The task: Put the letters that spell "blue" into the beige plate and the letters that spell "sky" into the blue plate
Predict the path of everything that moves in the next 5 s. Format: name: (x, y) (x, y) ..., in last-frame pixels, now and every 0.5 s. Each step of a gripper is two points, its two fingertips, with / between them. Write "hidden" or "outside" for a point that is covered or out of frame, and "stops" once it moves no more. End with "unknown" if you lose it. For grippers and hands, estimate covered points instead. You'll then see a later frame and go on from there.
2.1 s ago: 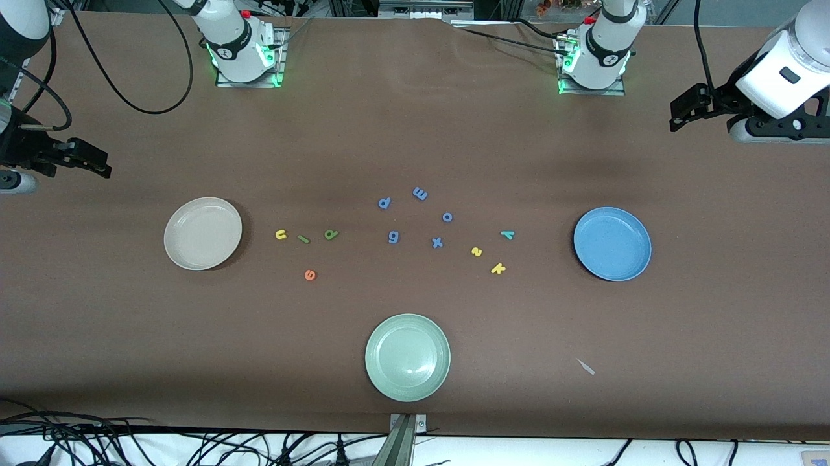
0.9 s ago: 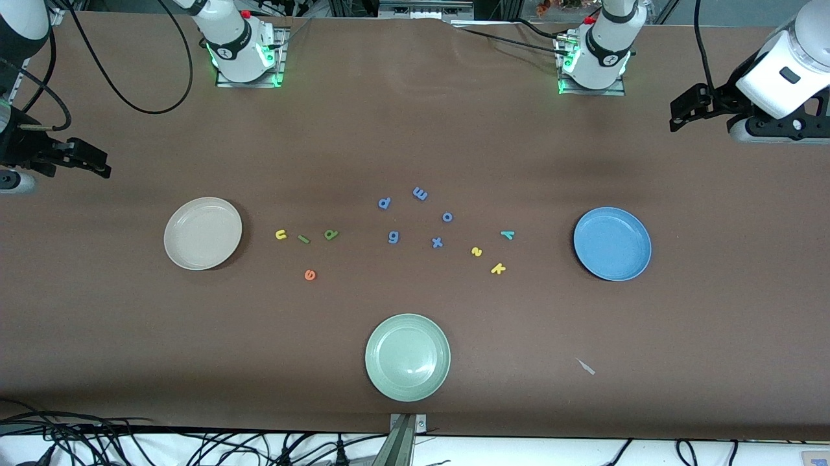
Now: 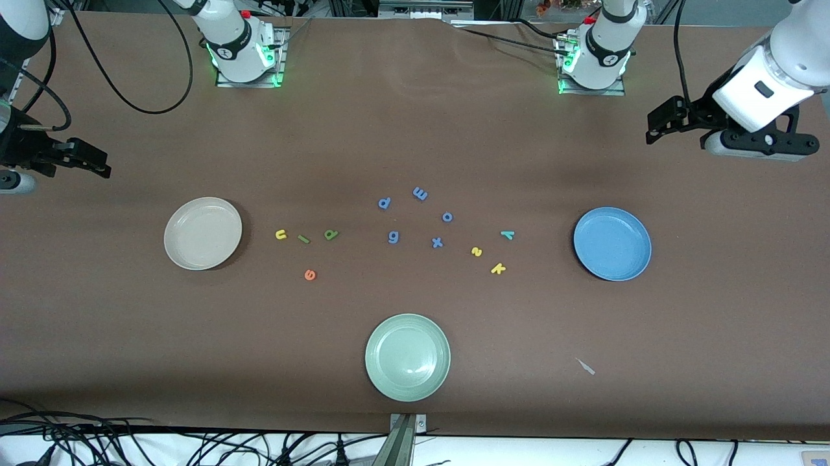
robot's left gripper: (650, 138)/(699, 143) (644, 148)/(692, 153) (644, 154)/(691, 158) (657, 156)/(705, 158) (661, 157)/(710, 159) (664, 158)/(713, 159) (664, 158)/(712, 159) (664, 158)/(712, 159) (670, 149)/(719, 149) (679, 139)/(730, 139) (680, 142)/(730, 141)

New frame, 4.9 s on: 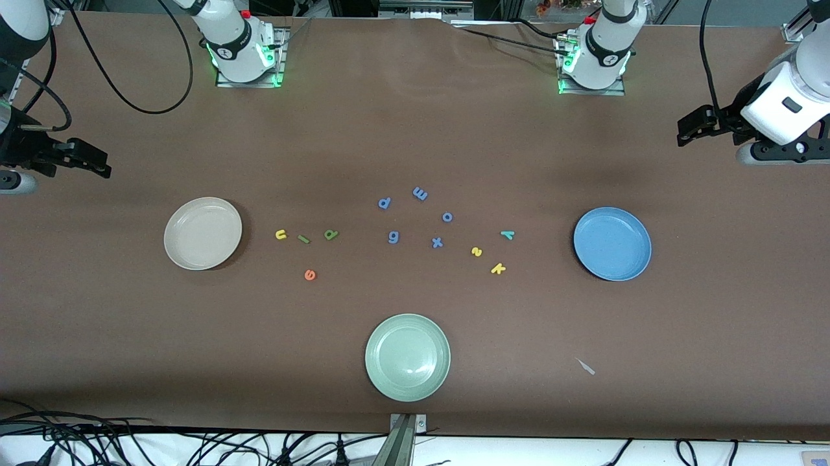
robot's left gripper: (681, 140)/(732, 139) (631, 173)/(678, 175) (561, 202)/(604, 201) (531, 218)/(568, 218) (517, 216)/(551, 218) (494, 227)/(525, 231) (490, 229)/(519, 233) (497, 231)/(510, 233) (530, 238)/(543, 240) (592, 230)/(605, 233) (583, 228)/(609, 236)
robot's right gripper: (58, 173)/(107, 174) (58, 173)/(107, 174) (90, 188)/(138, 185) (190, 230)/(231, 225) (236, 243)/(272, 237) (256, 236)/(289, 230) (263, 236)/(293, 230) (270, 236)/(288, 232) (274, 238)/(289, 235) (277, 238)/(287, 237) (237, 245)/(247, 242)

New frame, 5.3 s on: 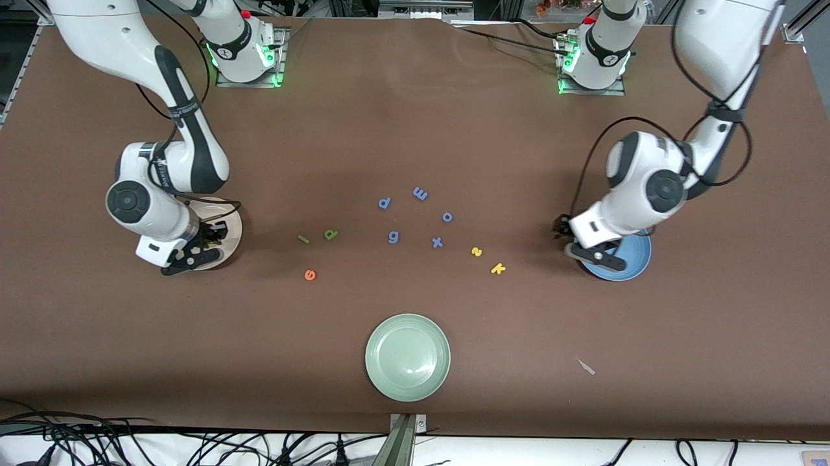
yellow letter k: (498, 269) (498, 269) hidden hidden hidden hidden (614, 242) stops
robot's left gripper: (559, 234)/(586, 244) (486, 241)/(512, 252) (488, 259)/(510, 268) (483, 259)/(505, 268) (491, 265)/(500, 269) (542, 263)/(552, 267) (615, 236)/(624, 240) (585, 232)/(611, 247) (480, 220)/(506, 233) (473, 241)/(500, 252) (465, 244)/(491, 255)
robot's right gripper: (209, 245)/(219, 242) (202, 247)/(229, 236) (252, 245)/(282, 227) (277, 244)/(306, 224) (287, 248)/(313, 228) (300, 244)/(310, 236) (292, 245)/(295, 243) (225, 244)/(228, 243) (203, 242)/(223, 236) (248, 243)/(284, 243) (277, 258)/(310, 264)

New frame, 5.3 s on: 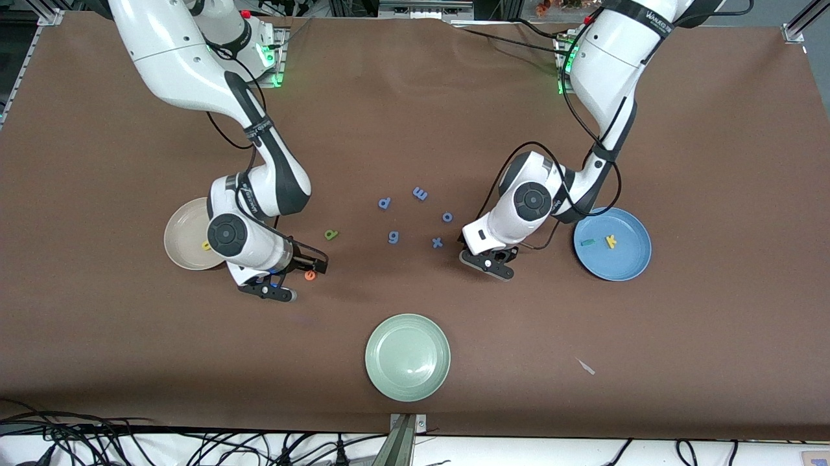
orange letter e: (310, 274) hidden hidden hidden hidden hidden (227, 234) hidden (227, 234) stops
robot's left gripper: (466, 245)/(490, 256) (473, 251)/(482, 255) (542, 256)/(552, 259) (608, 234)/(618, 239) (595, 227)/(625, 241) (616, 208)/(652, 225) (647, 136)/(693, 153) (700, 119)/(753, 130) (695, 144)/(748, 154) (691, 143)/(744, 149) (691, 144)/(743, 150)
robot's right gripper: (288, 261)/(320, 268) (292, 266)/(324, 273) (294, 269)/(323, 276) (305, 274)/(315, 276) (280, 265)/(290, 265) (229, 246)/(240, 244) (211, 230)/(224, 228) (236, 229)/(270, 231) (293, 223)/(321, 240) (311, 223)/(334, 244) (318, 223)/(338, 240)

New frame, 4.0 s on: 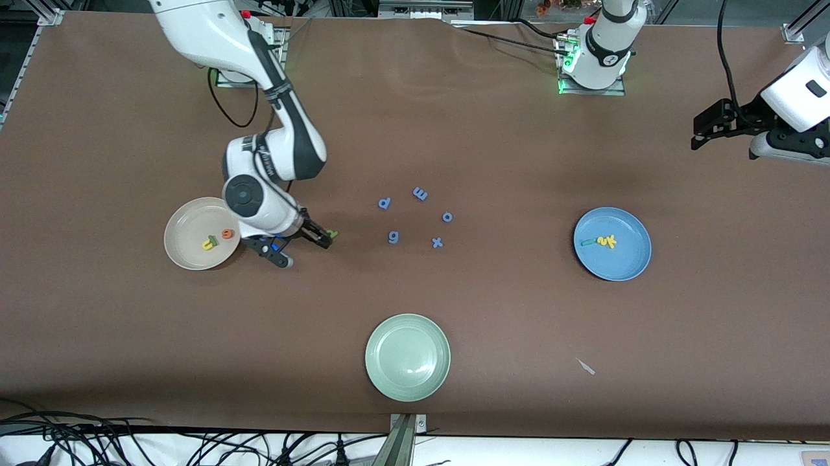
green letter b: (331, 234) hidden hidden hidden hidden hidden hidden (226, 219) hidden hidden hidden
robot's right gripper: (296, 223)/(323, 240) (311, 223)/(334, 244) (319, 223)/(338, 240) (326, 231)/(333, 237) (323, 229)/(330, 235) (260, 224)/(270, 226) (215, 210)/(225, 211) (204, 209)/(231, 211) (218, 208)/(254, 211) (234, 207)/(270, 212) (196, 205)/(237, 206)

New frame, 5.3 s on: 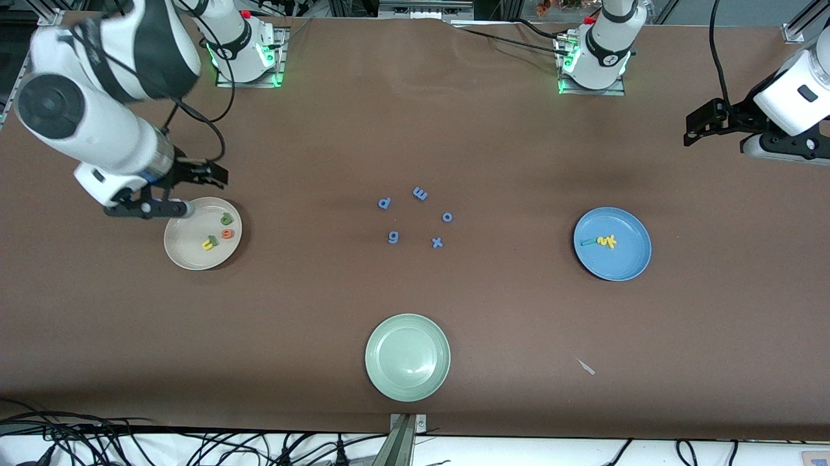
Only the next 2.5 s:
robot's right gripper: (174, 184)/(219, 185) (95, 158)/(145, 166) (65, 159)/(113, 170) (54, 167)/(101, 176) (53, 173)/(102, 179) (53, 174)/(102, 180)

